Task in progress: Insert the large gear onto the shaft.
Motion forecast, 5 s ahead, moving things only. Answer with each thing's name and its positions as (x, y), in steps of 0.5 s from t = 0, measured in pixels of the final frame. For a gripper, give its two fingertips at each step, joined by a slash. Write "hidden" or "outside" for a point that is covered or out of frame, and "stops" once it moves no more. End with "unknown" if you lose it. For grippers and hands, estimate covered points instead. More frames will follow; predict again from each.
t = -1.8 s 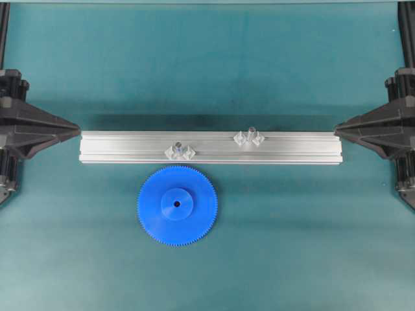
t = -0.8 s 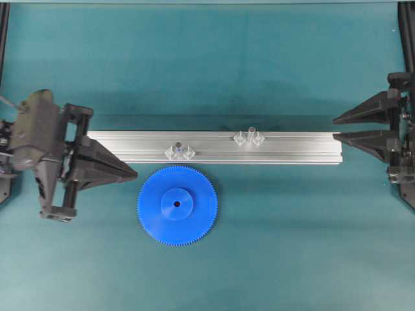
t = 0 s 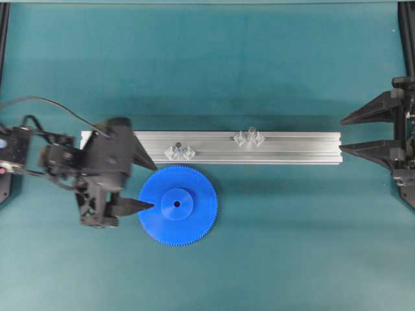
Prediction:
robot's left gripper: (157, 164)/(150, 210) (177, 175)/(172, 218) (183, 180)/(177, 221) (187, 181)/(182, 222) (187, 182)/(182, 223) (188, 183)/(183, 224) (189, 187)/(184, 228) (187, 187)/(183, 228) (184, 192)/(179, 233) (182, 192)/(177, 233) (180, 194)/(175, 229)

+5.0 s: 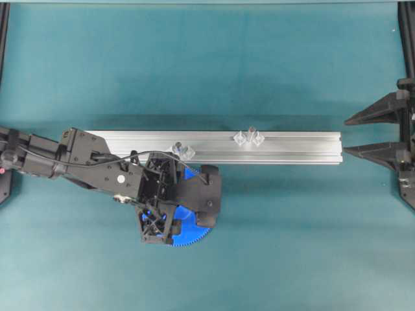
large blue gear: (177, 205) (163, 210) (181, 208) (196, 173) (218, 150) (239, 137) (253, 135) (258, 132) (258, 132) (256, 131) (254, 130)
robot's left gripper: (180, 194)/(175, 229) (180, 195)/(173, 230) (195, 190)/(184, 228) (208, 155)/(198, 193) (233, 128)/(220, 167) (257, 118)/(244, 156) (269, 116)/(258, 152) (276, 112)/(265, 148) (270, 106)/(261, 141) (267, 104)/(257, 140) (261, 106)/(252, 141)
robot's right gripper: (349, 151)/(350, 119) (350, 153)/(349, 121) (351, 153)/(350, 121) (353, 153)/(352, 121) (355, 153)/(354, 121) stops

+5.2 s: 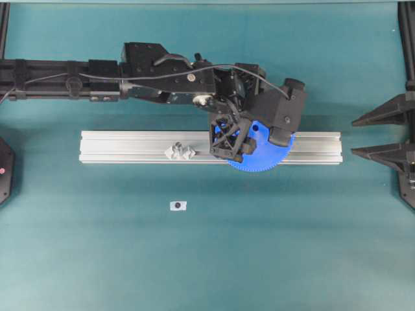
robot's left gripper: (261, 106)/(252, 141) (260, 106)/(251, 142) (256, 106)/(246, 144) (252, 103)/(242, 141) (258, 101)/(248, 140) (264, 101)/(253, 141) (263, 101)/(252, 140) (272, 103)/(260, 143) (269, 105)/(258, 146) (270, 106)/(260, 146) (266, 107)/(255, 147)

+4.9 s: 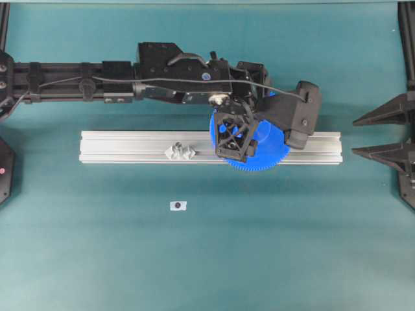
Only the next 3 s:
robot's left gripper: (266, 107)/(256, 147) (276, 107)/(266, 147) (271, 102)/(261, 143) (273, 97)/(264, 137) (264, 90)/(254, 133) (228, 83)/(224, 129) (185, 82)/(185, 130)

